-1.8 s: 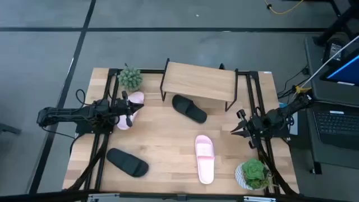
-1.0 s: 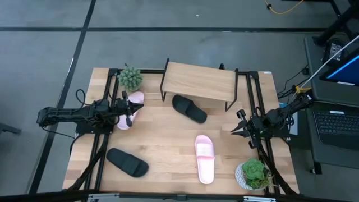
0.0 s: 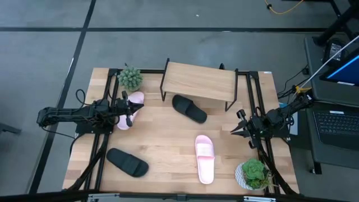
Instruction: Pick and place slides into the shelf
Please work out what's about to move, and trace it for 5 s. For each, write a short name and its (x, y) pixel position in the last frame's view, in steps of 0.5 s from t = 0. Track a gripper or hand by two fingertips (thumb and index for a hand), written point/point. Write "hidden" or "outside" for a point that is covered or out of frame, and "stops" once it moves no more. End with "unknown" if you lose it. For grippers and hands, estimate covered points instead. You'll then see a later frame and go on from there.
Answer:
robot's left gripper: (144, 105)/(144, 105) (144, 105)/(144, 105) (144, 105)/(144, 105) (144, 105)/(144, 105) (144, 105)/(144, 105) (144, 105)/(144, 105) (144, 105)/(144, 105) (144, 105)/(144, 105) (144, 116)/(144, 116) (143, 108)/(143, 108) (151, 108)/(151, 108)
robot's right gripper: (231, 134)/(231, 132) (231, 134)/(231, 132) (231, 134)/(231, 132) (231, 134)/(231, 132) (231, 134)/(231, 132) (231, 134)/(231, 132) (231, 134)/(231, 132) (231, 134)/(231, 132) (230, 132)/(230, 130) (229, 126)/(229, 126) (229, 121)/(229, 121)

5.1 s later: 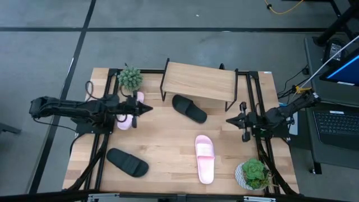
robot's left gripper: (154, 109)/(154, 109) (158, 107)/(158, 107) (148, 107)/(148, 107) (146, 107)/(146, 107) (146, 107)/(146, 107) (145, 105)/(146, 107) (141, 101)/(144, 107) (134, 103)/(137, 110) (132, 105)/(133, 112) (131, 102)/(133, 108) (131, 102)/(133, 107)
robot's right gripper: (226, 121)/(226, 121) (223, 116)/(223, 116) (219, 118)/(219, 116) (219, 118)/(219, 116) (219, 118)/(219, 116) (219, 118)/(219, 116) (219, 118)/(219, 116) (219, 118)/(219, 116) (217, 119)/(217, 118) stops

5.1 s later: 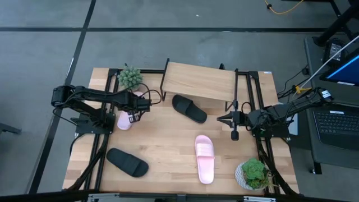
pink slide: (130, 111) (133, 111) (141, 113) (152, 118) (161, 124) (173, 111) (177, 86) (182, 79) (181, 77) (178, 77) (175, 77)
human hand: outside outside outside outside outside (44, 62)/(49, 62) (13, 154)/(21, 154) outside outside outside outside
robot's left gripper: (133, 104)/(134, 108) (135, 106)/(135, 106) (143, 108)/(143, 108) (150, 111)/(150, 111) (161, 116)/(161, 116) (171, 100)/(171, 100) (173, 78)/(173, 78) (180, 71)/(180, 71) (180, 67)/(180, 67) (179, 69)/(179, 69) (175, 69)/(175, 69)

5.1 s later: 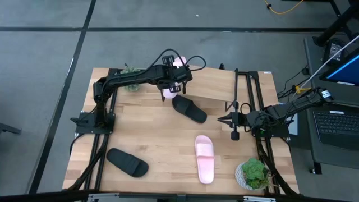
robot's left gripper: (174, 70)/(174, 70) (175, 72)/(175, 72) (174, 72)/(174, 72) (175, 71)/(175, 71) (174, 70)/(174, 70) (174, 69)/(175, 71) (175, 69)/(176, 73) (175, 69)/(175, 73) (174, 66)/(174, 70) (175, 74)/(176, 77) (178, 94)/(178, 94)

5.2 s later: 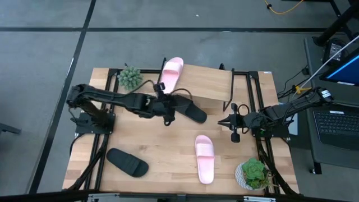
robot's left gripper: (174, 97)/(174, 97) (169, 108)/(169, 108) (168, 114)/(168, 114) stops
robot's right gripper: (218, 124)/(218, 122) (216, 123)/(216, 122) (217, 127)/(217, 127) (220, 140)/(220, 140) (219, 147)/(219, 147) (215, 151)/(215, 151) (210, 153)/(210, 152) (207, 160)/(207, 160) (208, 164)/(208, 164) (208, 159)/(209, 155) (207, 160)/(208, 153)

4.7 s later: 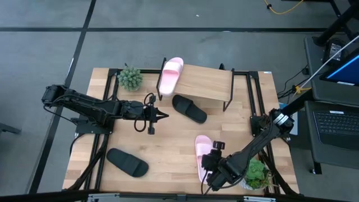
pink slide: (205, 159) (205, 159) (205, 159) (205, 159) (205, 159) (205, 158) (205, 158) (205, 157) (206, 156) (204, 155) (198, 147)
robot's right gripper: (208, 160)/(209, 154) (206, 159)/(207, 152) (206, 157)/(207, 151) (206, 157)/(207, 151) (206, 156)/(207, 151) (206, 153)/(206, 152) (206, 152)/(206, 152) (207, 151)/(207, 151) (208, 149)/(208, 148) (208, 145)/(208, 145) (201, 140)/(201, 140)

